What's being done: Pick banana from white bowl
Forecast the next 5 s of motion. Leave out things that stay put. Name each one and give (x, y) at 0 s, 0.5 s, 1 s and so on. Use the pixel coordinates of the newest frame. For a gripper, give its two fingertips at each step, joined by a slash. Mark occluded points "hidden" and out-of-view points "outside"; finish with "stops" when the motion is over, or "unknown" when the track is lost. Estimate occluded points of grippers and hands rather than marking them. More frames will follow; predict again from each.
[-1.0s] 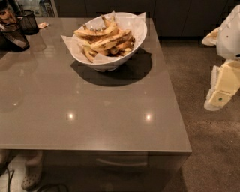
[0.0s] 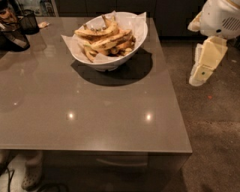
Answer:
robot gripper: (195, 84)/(193, 73) (182, 72)/(180, 62) (176, 66)/(174, 55) (168, 60)/(166, 48) (156, 54)/(154, 42) (148, 47)/(145, 36) (139, 40)/(135, 29) (126, 37)/(122, 26) (119, 37)/(114, 23) (118, 41)/(110, 26) (118, 44)/(111, 29)

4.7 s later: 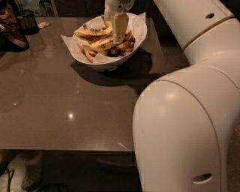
spotted yellow banana: (111, 41) (111, 41) (111, 41) (111, 41) (113, 40) (115, 39) (117, 39) (121, 36) (125, 34) (127, 32) (130, 32)
robot gripper: (118, 42)/(110, 27) (118, 44)/(111, 30) (119, 47)/(113, 33) (120, 49)/(114, 36) (122, 49)/(116, 36) (124, 46)/(119, 35) (125, 44)/(121, 35) (128, 43)/(125, 34) (131, 42)/(129, 32) (133, 41)/(130, 32) (137, 42)/(134, 32)

